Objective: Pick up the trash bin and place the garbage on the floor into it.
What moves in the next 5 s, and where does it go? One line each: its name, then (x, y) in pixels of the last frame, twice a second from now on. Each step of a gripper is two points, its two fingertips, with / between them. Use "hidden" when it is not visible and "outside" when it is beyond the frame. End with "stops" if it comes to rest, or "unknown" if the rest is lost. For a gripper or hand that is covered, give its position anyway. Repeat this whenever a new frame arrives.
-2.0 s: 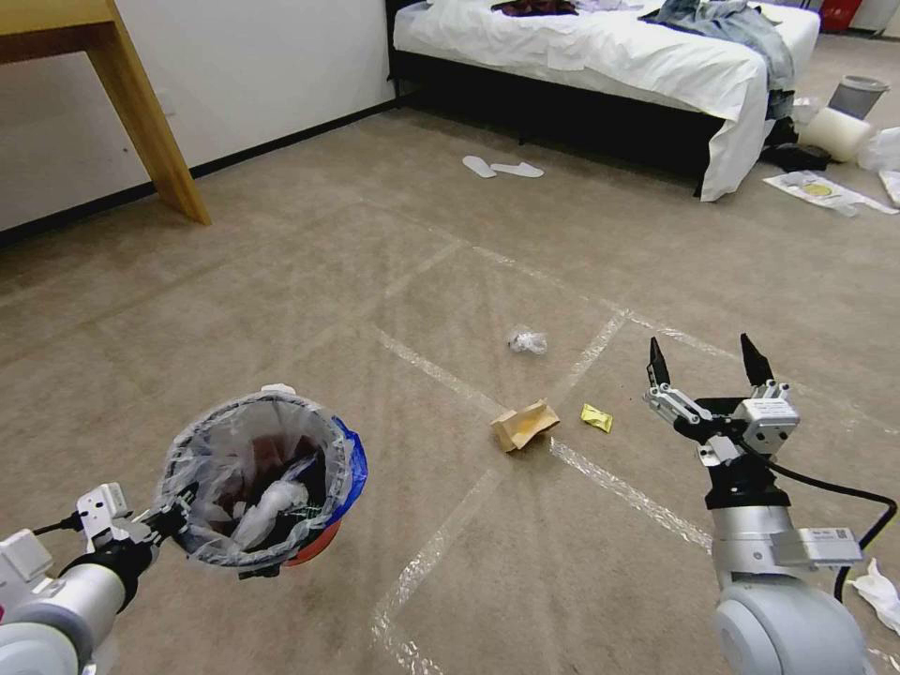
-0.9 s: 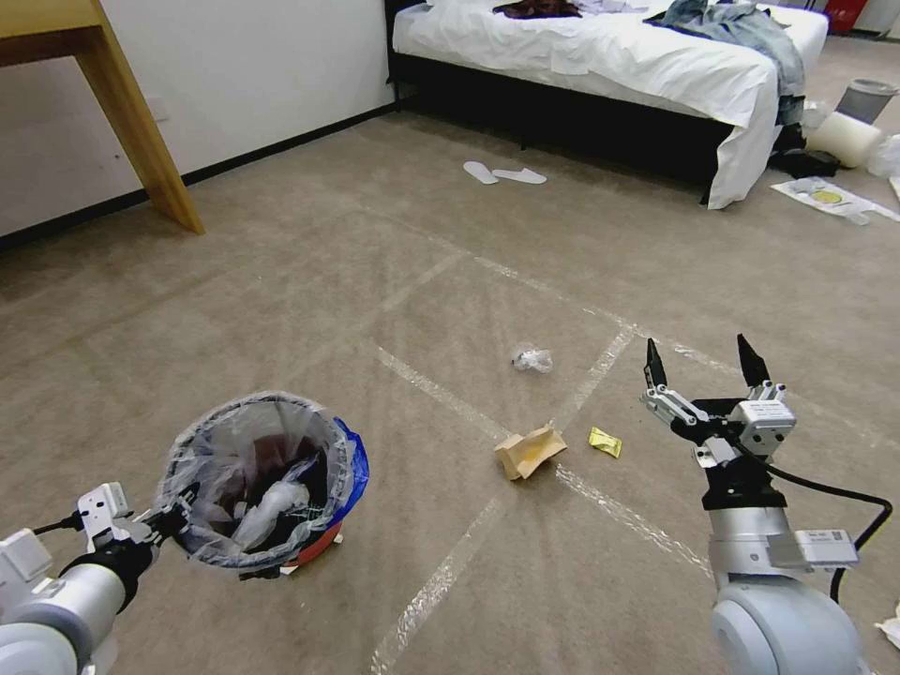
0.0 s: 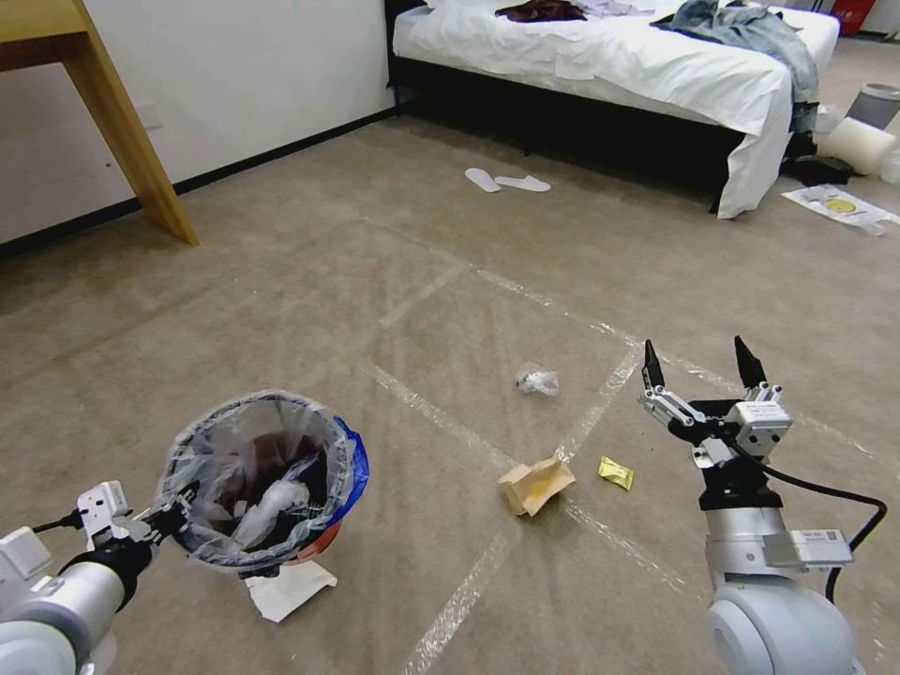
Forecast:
trash bin with plastic liner: (264, 482) (263, 481) (261, 480) (261, 483) (262, 489) (261, 494) (262, 496) (260, 498) (262, 498) (279, 488) (297, 484)
brown paper bag: (536, 485) (537, 491) (537, 495) (537, 495) (536, 494) (532, 490) (527, 487) (526, 486) (542, 474) (593, 362) (500, 245)
robot's left gripper: (194, 485)/(195, 485) (197, 485)/(198, 484) (192, 484)/(193, 483) (194, 488)/(195, 487) (195, 494)/(196, 493) (190, 500)/(191, 500) (195, 502)/(195, 501) (193, 504)/(194, 503) (194, 504)/(195, 504) (213, 489)/(213, 489) (230, 481)/(231, 481)
robot's right gripper: (741, 342)/(651, 344) (741, 345)/(653, 347) (738, 341)/(650, 343) (687, 424)/(626, 400) (596, 528)/(554, 493) (556, 515)/(517, 485) (538, 508)/(514, 491) (517, 501)/(514, 499) (531, 491)/(531, 491) (584, 380)/(584, 380) (483, 272)/(483, 272)

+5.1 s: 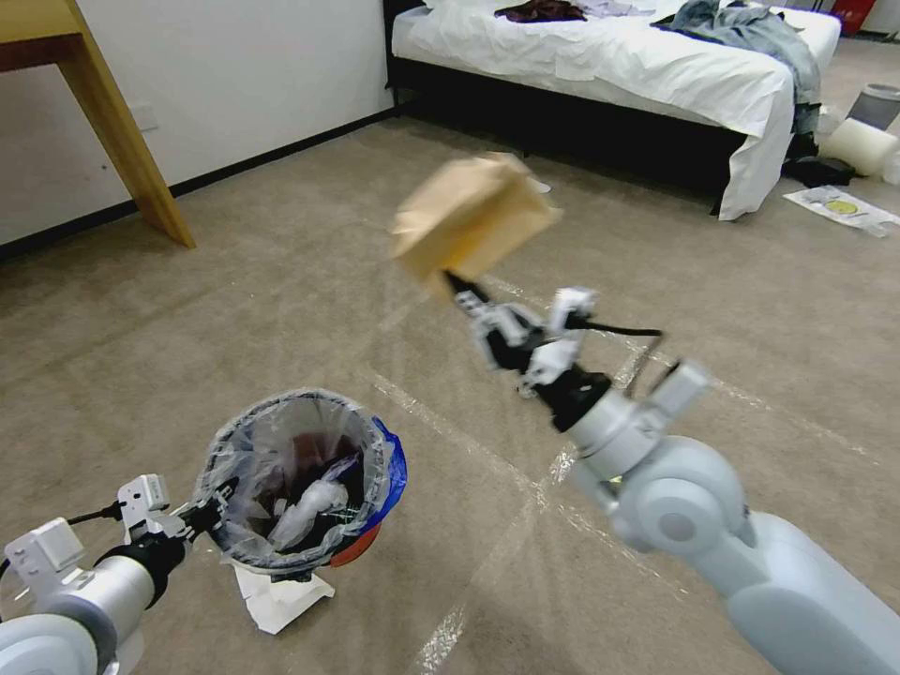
trash bin with plastic liner: (301, 484) (301, 482) (294, 479) (290, 480) (289, 484) (288, 483) (289, 481) (290, 480) (290, 478) (286, 479) (280, 481)
brown paper bag: (474, 222) (262, 315) (271, 368) (289, 401) (301, 417) (313, 426) (307, 440) (294, 494) (292, 508) (290, 509) (284, 510)
robot's left gripper: (233, 481)/(234, 481) (233, 479)/(234, 479) (229, 476)/(229, 475) (227, 477)/(227, 476) (225, 479)/(226, 478) (225, 481)/(226, 481) (226, 479)/(227, 478) (225, 478)/(226, 478) (225, 477)/(226, 477) (220, 480)/(221, 480) (212, 481)/(213, 481)
robot's right gripper: (439, 275)/(439, 275) (261, 372)/(260, 372) (267, 413)/(267, 413) (302, 441)/(302, 441) (311, 461)/(311, 461) (324, 465)/(324, 466) (323, 468)/(323, 468) (331, 466)/(299, 491) (344, 440)/(285, 484) (361, 332)/(297, 362) (639, 186)/(568, 200)

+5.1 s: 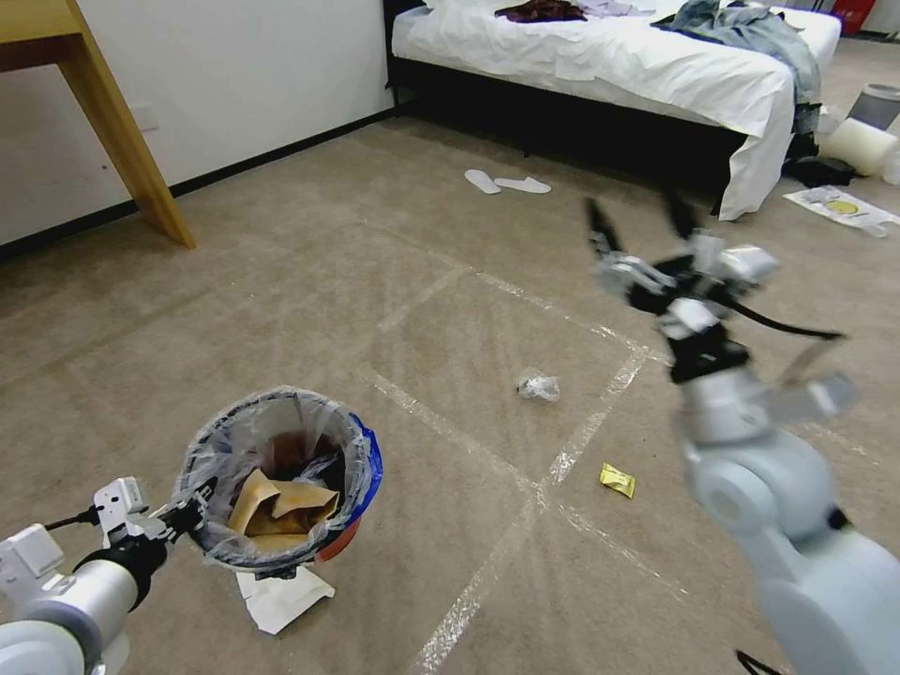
yellow snack wrapper: (617, 481) (617, 481) (620, 493) (634, 534) (643, 558) (643, 558) (643, 558) (643, 558) (643, 558) (643, 557) (637, 528)
crumpled clear plastic: (539, 387) (539, 387) (539, 396) (545, 423) (550, 439) stops
robot's right gripper: (707, 200)/(626, 215) (757, 316)/(670, 316) (747, 330)/(661, 331) (746, 333)/(662, 332) (733, 336)/(652, 336) (744, 334)/(665, 329) (699, 502)/(645, 464) (699, 560)/(646, 522) (677, 568)/(626, 537) (665, 569)/(627, 546) (647, 562)/(635, 555)

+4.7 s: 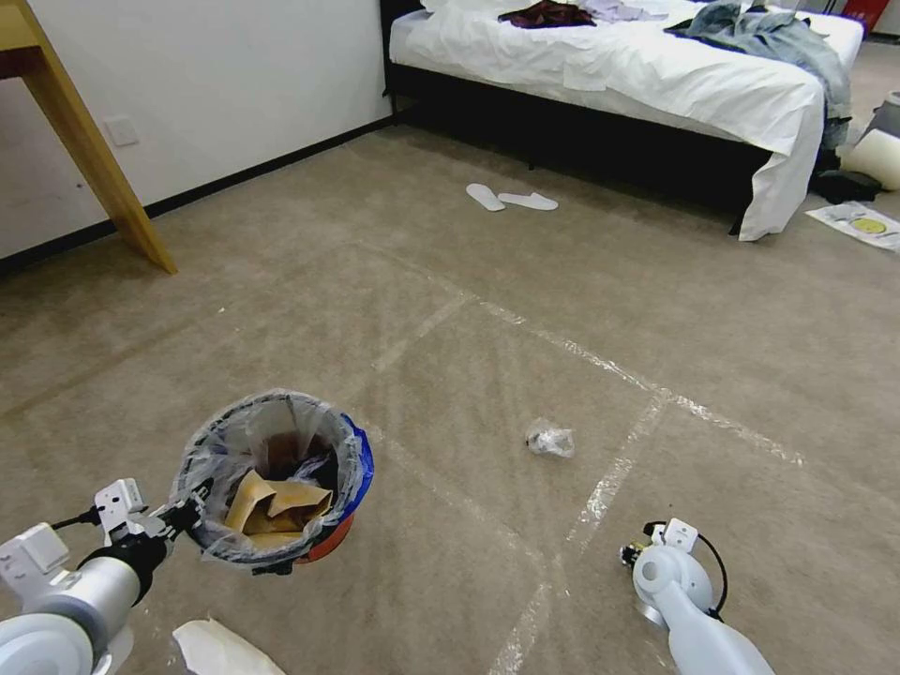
trash bin with plastic liner: (273, 481) (275, 482) (278, 483) (286, 481) (298, 477) (293, 473) (289, 469) (287, 469) (286, 472) stops
brown paper bag: (277, 510) (279, 511) (281, 512) (289, 509) (301, 503) (297, 500) (294, 496) (292, 497) (291, 499) stops
yellow snack wrapper: (643, 557) (633, 508) (623, 460) (545, 378) (422, 276) (372, 344) (322, 412) (308, 453) (317, 476) (327, 498) (328, 506)
robot's left gripper: (208, 482)/(209, 482) (208, 484)/(209, 483) (210, 485)/(211, 484) (220, 482)/(221, 481) (233, 473)/(234, 473) (228, 469)/(229, 469) (226, 463)/(227, 463) (227, 464)/(227, 464) (225, 467)/(226, 467) stops
robot's right gripper: (656, 567)/(629, 551) (643, 556)/(641, 554) (629, 508)/(629, 508) (562, 312)/(562, 312) (378, 295)/(378, 295) (275, 407)/(275, 407) (294, 432)/(294, 433) (316, 450)/(316, 450) (327, 450)/(310, 460) (341, 436)/(290, 466) (342, 404)/(281, 435)

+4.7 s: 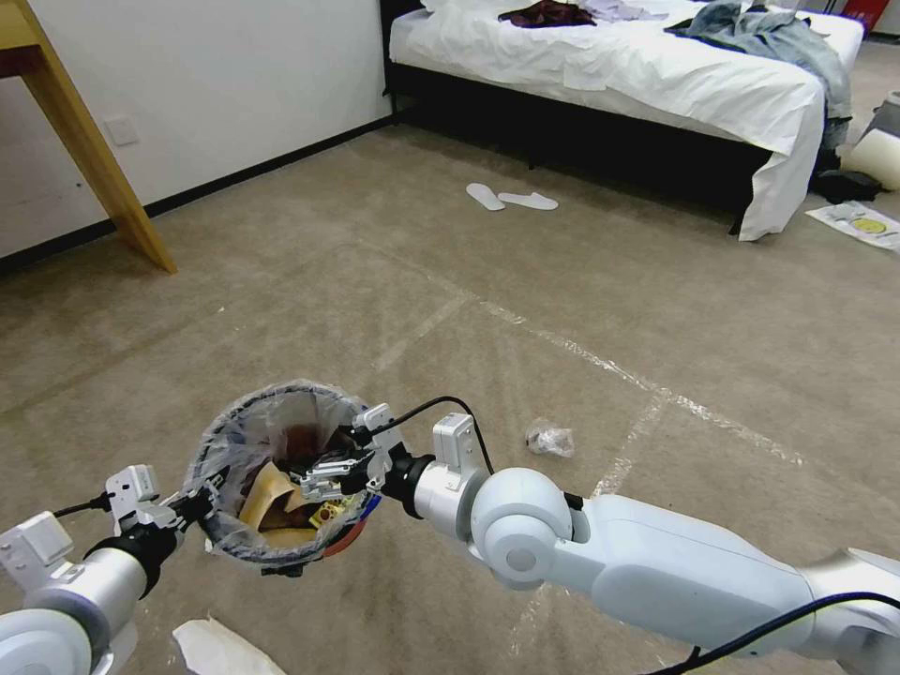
yellow snack wrapper: (330, 508) (326, 506) (321, 504) (317, 502) stops
crumpled clear plastic: (550, 439) (550, 439) (550, 439) (550, 439) (551, 441) (557, 468) (564, 497) (565, 505) (566, 507) (568, 517) (570, 522)
robot's left gripper: (224, 470)/(225, 469) (219, 471)/(220, 471) (210, 471)/(211, 471) (203, 473)/(204, 472) stops
robot's right gripper: (345, 427)/(285, 460) (350, 345)/(289, 372) (550, 197)/(488, 211) (764, 245)/(672, 259) (749, 344)/(660, 348) (732, 355)/(648, 359) (726, 353)/(643, 357) (722, 356)/(640, 359) (718, 357)/(638, 360) (718, 393)/(649, 379) (648, 542)/(595, 513)

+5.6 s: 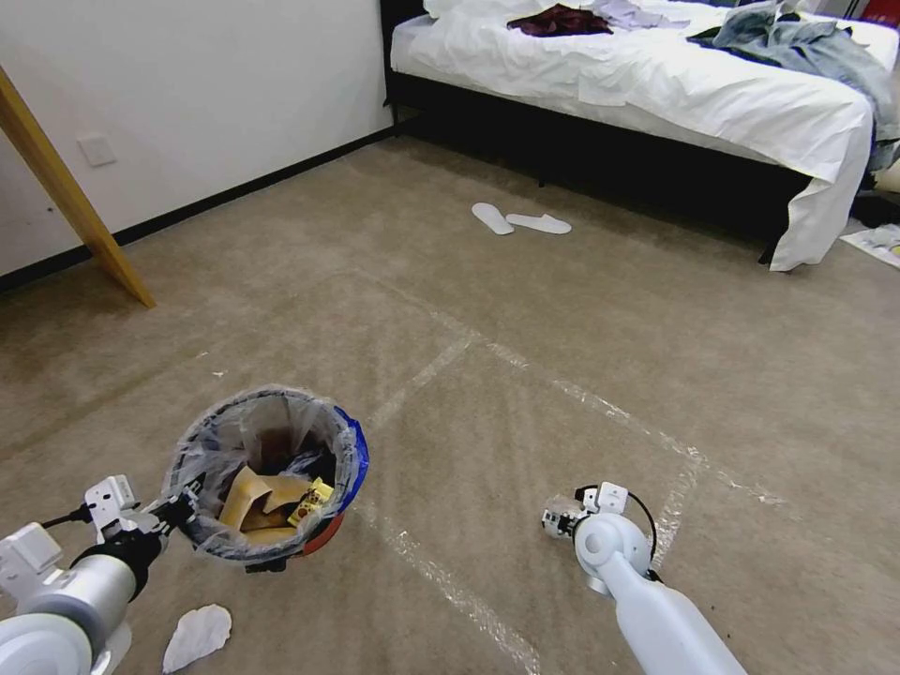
trash bin with plastic liner: (266, 478) (267, 479) (268, 479) (269, 480) (285, 477) (288, 474) stops
brown paper bag: (270, 505) (271, 505) (272, 506) (273, 506) (287, 504) stops
yellow snack wrapper: (311, 502) (312, 503) (313, 503) (314, 503) (329, 502) (332, 501) (328, 499) stops
crumpled clear plastic: (570, 522) (577, 491) (584, 460) (591, 429) (513, 287) (338, 328) (302, 408) (305, 433) (302, 447) (308, 445) (314, 443)
robot's left gripper: (200, 476)/(201, 476) (202, 478)/(203, 478) (201, 479)/(202, 478) (203, 478)/(204, 477) (212, 476)/(213, 476) (224, 471)/(225, 471) (217, 466)/(218, 466) stops
robot's right gripper: (599, 533)/(551, 513) (578, 525)/(548, 513) (570, 513)/(565, 511) (577, 419)/(577, 419) (539, 296)/(538, 296) (310, 334)/(310, 335) (298, 420)/(298, 420) (294, 446)/(294, 446) (302, 461)/(302, 461) (321, 456)/(300, 469) (332, 446)/(278, 480)

